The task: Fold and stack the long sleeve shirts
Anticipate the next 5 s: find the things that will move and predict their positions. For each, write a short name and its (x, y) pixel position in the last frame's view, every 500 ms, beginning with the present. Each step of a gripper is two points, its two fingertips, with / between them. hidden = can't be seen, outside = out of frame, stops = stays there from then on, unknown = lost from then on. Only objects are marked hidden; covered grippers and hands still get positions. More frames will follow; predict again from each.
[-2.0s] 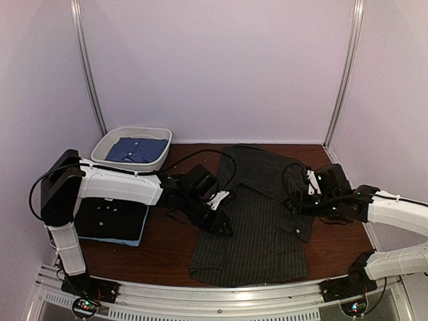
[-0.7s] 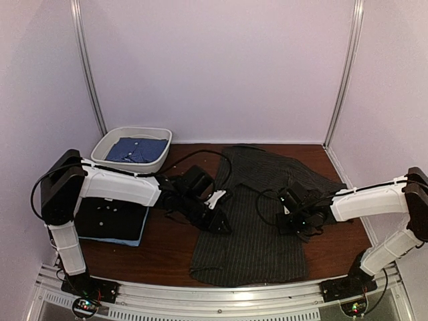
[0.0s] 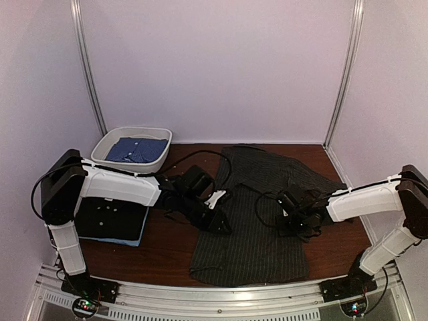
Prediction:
robot's left gripper: (225, 232)/(231, 233) (225, 232)/(231, 233) (222, 230)/(228, 231) (200, 220)/(206, 220) (184, 220)/(190, 220) (182, 224)/(188, 224) (186, 230)/(193, 229) (182, 239)/(191, 239) (184, 243)/(192, 243) (188, 244)/(192, 244) (191, 242)/(193, 242)
robot's right gripper: (278, 227)/(284, 226) (286, 221)/(286, 221) (281, 206)/(281, 206) (235, 205)/(235, 205) (203, 233)/(203, 233) (199, 234)/(199, 234) (206, 236)/(217, 234) (246, 215)/(256, 218) (248, 207)/(256, 211) (247, 211)/(254, 215) (247, 207)/(248, 207)

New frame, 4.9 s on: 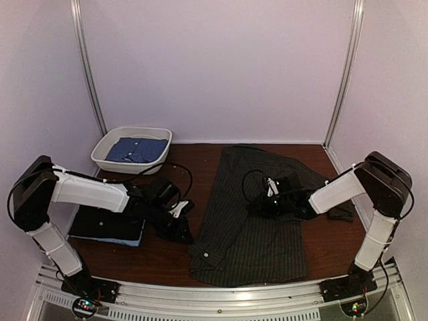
robot's left gripper: (191, 242)/(193, 242) (191, 244)/(196, 244) (188, 248)/(198, 248) (201, 244)/(201, 244) (204, 245)/(204, 245) (198, 255)/(200, 255) (194, 248)/(200, 249) (203, 239)/(209, 239) (212, 245)/(217, 245) stops
robot's right gripper: (247, 207)/(248, 208) (254, 209)/(254, 209) (257, 208)/(257, 208) (256, 207)/(256, 207) (259, 207)/(259, 207) (258, 208)/(264, 210) (248, 211)/(256, 211) (219, 238)/(227, 235) (225, 255)/(237, 251) (223, 256)/(232, 254) (222, 258)/(231, 256)

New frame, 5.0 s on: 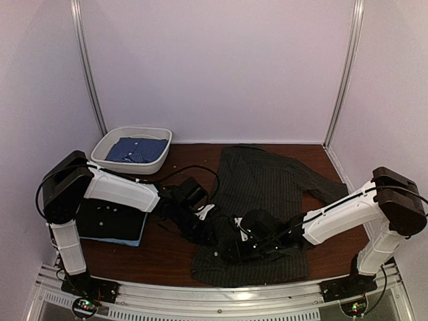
dark pinstriped long sleeve shirt: (260, 217) (260, 217) (260, 217) (260, 217) (260, 217) (260, 217) (237, 220) (231, 220) stops
robot's left gripper: (213, 245)/(218, 245) (213, 246)/(218, 246) (213, 247)/(218, 247) (207, 226)/(214, 226) (203, 212)/(211, 211) (208, 209)/(208, 209) (179, 213)/(179, 213) (173, 209)/(176, 208) (196, 190)/(201, 191) (204, 201)/(209, 201) (207, 192)/(212, 192)
robot's right gripper: (222, 258)/(231, 256) (222, 251)/(222, 251) (234, 256)/(236, 256) (242, 227)/(253, 226) (262, 200)/(273, 202) (269, 199)/(280, 201) (267, 201)/(278, 203) (295, 193)/(309, 199) (320, 199)/(333, 209) (320, 204)/(328, 210) (324, 190)/(325, 190)

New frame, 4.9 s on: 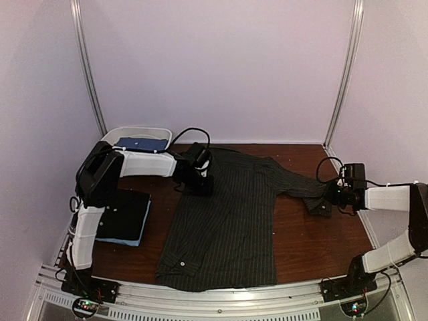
dark pinstriped long sleeve shirt: (231, 218) (232, 212) (233, 210) (232, 210) (231, 211) (231, 211) (230, 211) (229, 211) (227, 211) stops
robot's left gripper: (207, 194)/(212, 194) (212, 185)/(217, 185) (208, 183)/(213, 183) (202, 186)/(207, 186) (200, 190)/(205, 190) (199, 193)/(204, 193) (200, 193)/(205, 193) (204, 190)/(209, 190) (222, 193)/(227, 193) (238, 203)/(246, 202) (241, 208)/(249, 205)
robot's right gripper: (324, 192)/(324, 192) (312, 178)/(312, 179) (268, 206)/(274, 207) (292, 189)/(307, 193) (312, 203)/(327, 209) (308, 204)/(322, 208) (310, 203)/(312, 203) (306, 194)/(306, 194) (281, 192)/(281, 192) (252, 194)/(252, 194) (241, 193)/(241, 193)

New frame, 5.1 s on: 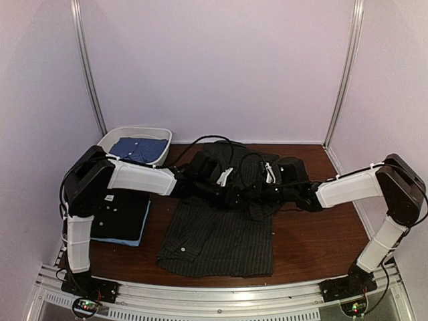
dark pinstriped long sleeve shirt: (225, 211) (225, 211) (225, 211) (225, 211) (223, 211) (221, 211) (221, 211) (231, 208) (235, 207) stops
robot's left gripper: (241, 208)/(249, 205) (239, 211)/(248, 210) (240, 211)/(241, 211) (236, 198)/(236, 198) (197, 150)/(197, 150) (182, 150)/(182, 150) (181, 153)/(182, 153) (184, 151)/(185, 151) (187, 155)/(188, 155) (191, 154)/(192, 154) (193, 152)/(194, 151)
robot's right gripper: (240, 194)/(240, 194) (236, 194)/(236, 194) (234, 195)/(235, 196) (249, 180)/(256, 183) (273, 190)/(280, 194) (272, 204)/(280, 207) (269, 211)/(276, 213) (277, 200)/(277, 200) (280, 200)/(288, 202) (285, 220)/(293, 222) (292, 243)/(299, 245)

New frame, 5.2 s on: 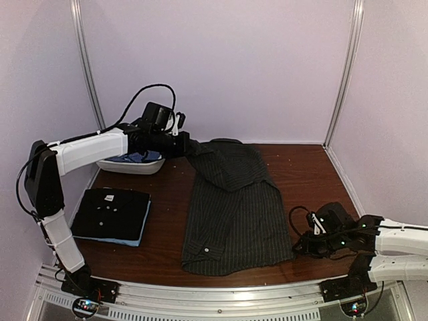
dark pinstriped long sleeve shirt: (235, 207) (234, 206) (229, 197) (220, 196) (222, 191) (221, 190) (221, 191) (231, 200) (227, 199) (220, 197) (218, 197)
robot's left gripper: (194, 150)/(194, 150) (198, 137)/(198, 137) (196, 97)/(196, 97) (178, 95)/(178, 95) (182, 96)/(182, 96) (184, 101)/(184, 101) (185, 100)/(186, 100) (186, 102)/(186, 102) (185, 98)/(185, 98) (176, 89)/(176, 89) (173, 88)/(173, 88)
robot's right gripper: (292, 250)/(299, 252) (291, 254)/(291, 254) (271, 239)/(271, 239) (242, 245)/(242, 245) (276, 207)/(276, 207) (273, 202)/(273, 202) (268, 194)/(268, 194) (294, 251)/(295, 251) (272, 241)/(272, 241) (237, 251)/(237, 251) (226, 252)/(226, 252)

